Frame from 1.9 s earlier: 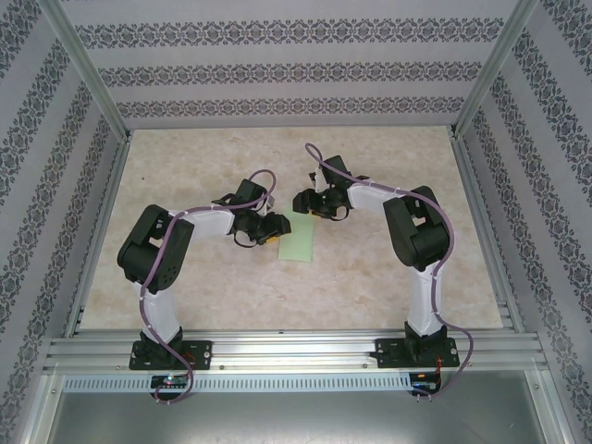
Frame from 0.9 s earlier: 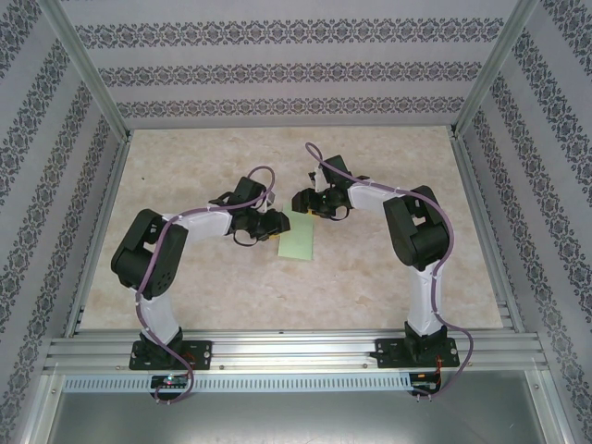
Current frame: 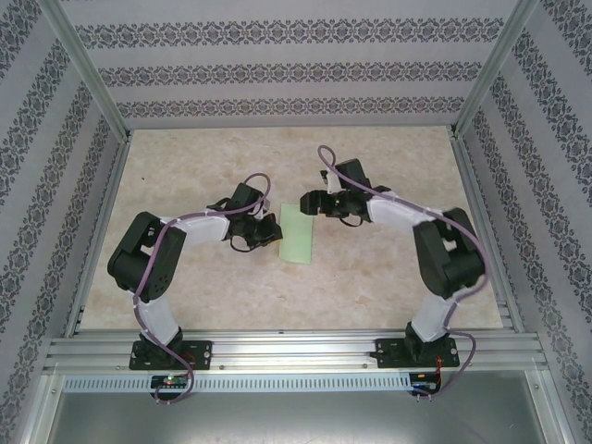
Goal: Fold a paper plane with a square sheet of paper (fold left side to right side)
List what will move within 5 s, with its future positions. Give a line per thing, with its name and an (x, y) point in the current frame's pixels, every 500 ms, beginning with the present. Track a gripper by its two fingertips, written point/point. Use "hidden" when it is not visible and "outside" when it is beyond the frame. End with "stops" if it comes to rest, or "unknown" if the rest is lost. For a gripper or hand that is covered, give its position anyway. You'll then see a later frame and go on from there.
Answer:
robot's left gripper: (281, 239)/(281, 238) (283, 239)/(284, 239) (284, 239)/(284, 239) (281, 238)/(282, 238) (284, 239)/(284, 239) (283, 239)/(284, 239) (283, 239)/(283, 239) (283, 239)/(283, 239) (283, 239)/(283, 239) (280, 242)/(283, 240) (268, 225)/(275, 220)
robot's right gripper: (301, 207)/(319, 209) (291, 264)/(308, 252) (277, 268)/(293, 251) (280, 264)/(292, 251) (286, 260)/(290, 255) (290, 260)/(306, 244) (287, 275)/(302, 251) (282, 267)/(293, 248) (283, 257)/(287, 251) stops

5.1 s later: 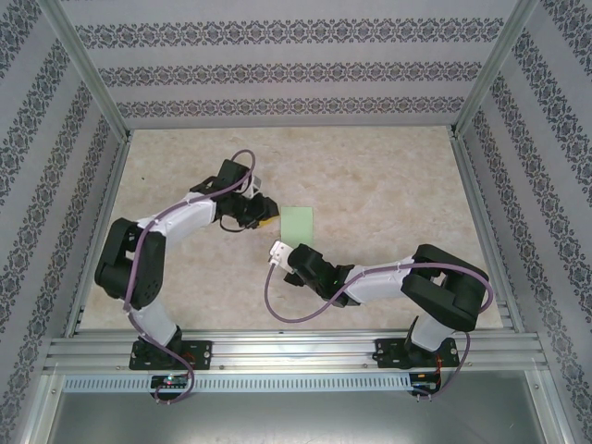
robot's left gripper: (271, 221)/(278, 216) (293, 218)/(298, 215) (291, 224)/(295, 221) stops
robot's right gripper: (286, 256)/(286, 255) (287, 256)/(287, 256) (284, 258)/(284, 258) (283, 259)/(284, 259) (285, 257)/(285, 257) (293, 248)/(293, 248) (300, 239)/(300, 239) (306, 242)/(306, 241) stops

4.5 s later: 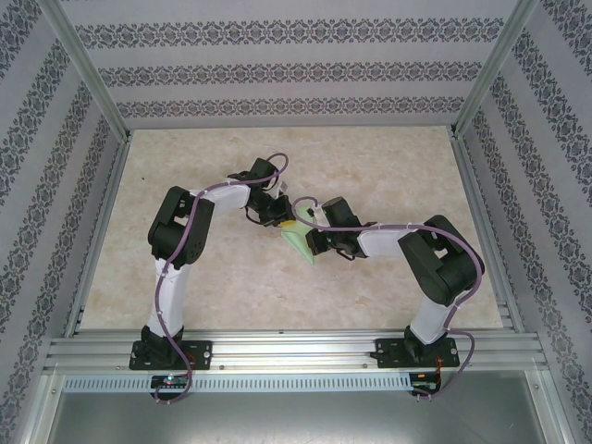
robot's left gripper: (291, 223)/(294, 222) (291, 223)/(294, 222) (291, 223)/(294, 222) (291, 224)/(294, 222) (291, 224)/(294, 222) (291, 224)/(294, 222) (291, 220)/(296, 218) (291, 218)/(295, 216) (293, 229)/(297, 227) (295, 223)/(300, 221) (299, 235)/(303, 233)

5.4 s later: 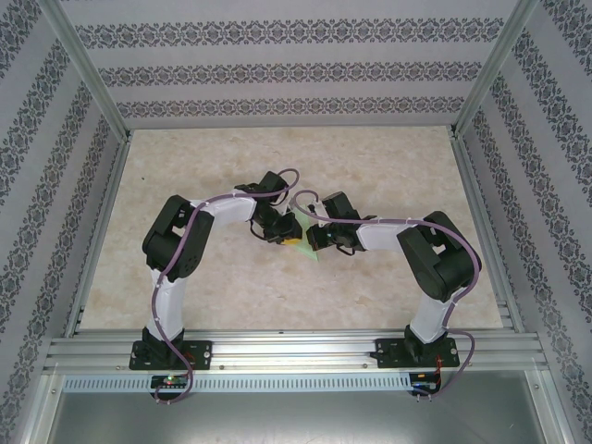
robot's left gripper: (296, 242)/(300, 240) (295, 244)/(299, 242) (295, 244)/(299, 243) (295, 244)/(299, 243) (295, 244)/(299, 243) (295, 244)/(299, 243) (295, 244)/(299, 243) (295, 244)/(299, 243) (295, 243)/(299, 242) (300, 250)/(304, 249) (304, 253)/(307, 252)
robot's right gripper: (309, 237)/(309, 237) (309, 237)/(309, 237) (311, 232)/(315, 231) (302, 250)/(306, 250) (305, 257)/(309, 257) (308, 259)/(311, 260) (314, 259)/(317, 260) stops

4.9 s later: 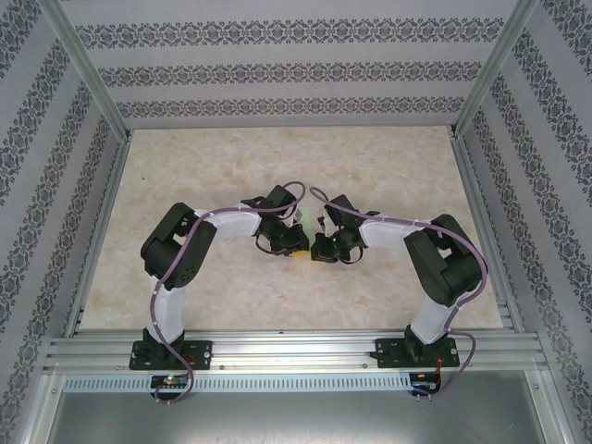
robot's left gripper: (304, 253)/(307, 252) (300, 250)/(304, 248) (283, 237)/(287, 235) (274, 228)/(278, 227) (302, 251)/(306, 250) (302, 252)/(305, 251) (300, 251)/(304, 250) (278, 236)/(282, 235) (254, 224)/(264, 220) (239, 241)/(259, 232) (256, 253)/(273, 243)
robot's right gripper: (312, 260)/(313, 260) (312, 260)/(313, 260) (311, 260)/(312, 260) (311, 259)/(312, 260) (311, 259)/(312, 260) (311, 260)/(312, 260) (311, 260)/(312, 260) (311, 260)/(312, 260) (313, 258)/(315, 258) (320, 237)/(327, 237) (310, 239)/(320, 239)

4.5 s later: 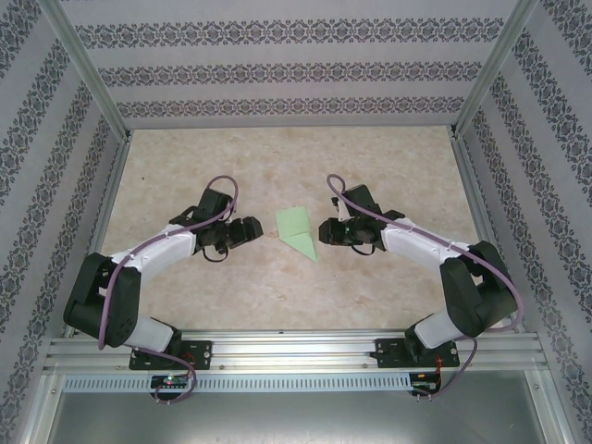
robot's left gripper: (239, 243)/(259, 233) (257, 253)/(274, 243) (257, 253)/(275, 242) (276, 245)/(293, 236) (287, 238)/(298, 232) (291, 236)/(294, 234) (291, 235)/(294, 233) (292, 233)/(295, 231) (292, 233)/(295, 231) (289, 229)/(299, 223) (267, 217)/(282, 207)
robot's right gripper: (320, 236)/(328, 237) (310, 239)/(319, 240) (306, 238)/(307, 238) (310, 236)/(310, 236) (310, 236)/(310, 236) (315, 234)/(323, 234) (306, 255)/(315, 252) (306, 255)/(315, 251) (309, 253)/(313, 251) stops

